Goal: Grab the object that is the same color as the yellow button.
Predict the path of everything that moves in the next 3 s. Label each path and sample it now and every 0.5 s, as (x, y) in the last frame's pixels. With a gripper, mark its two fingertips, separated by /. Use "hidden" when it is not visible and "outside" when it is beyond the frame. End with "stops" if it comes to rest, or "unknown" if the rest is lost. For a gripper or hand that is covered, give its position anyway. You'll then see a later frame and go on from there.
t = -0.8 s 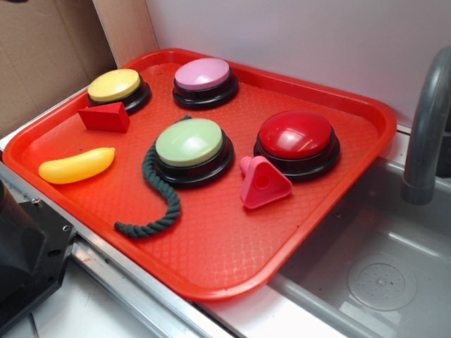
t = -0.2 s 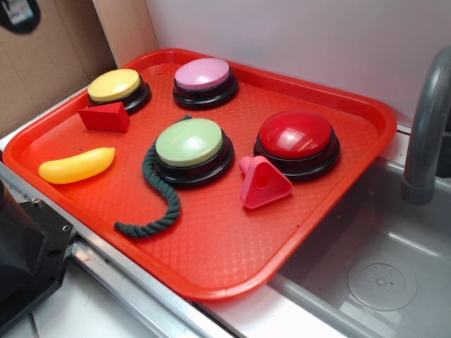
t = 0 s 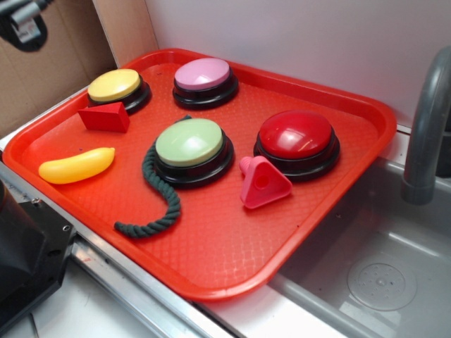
yellow toy banana: (77, 167) (77, 167) (77, 167) (77, 167) (74, 165) (66, 149) (68, 113)
robot's right gripper: (8, 24)/(36, 41) (30, 68)/(57, 89) (68, 120)/(85, 143) (83, 155)/(98, 181) (82, 166)/(97, 187) (80, 168)/(93, 185) (81, 123)/(99, 135)

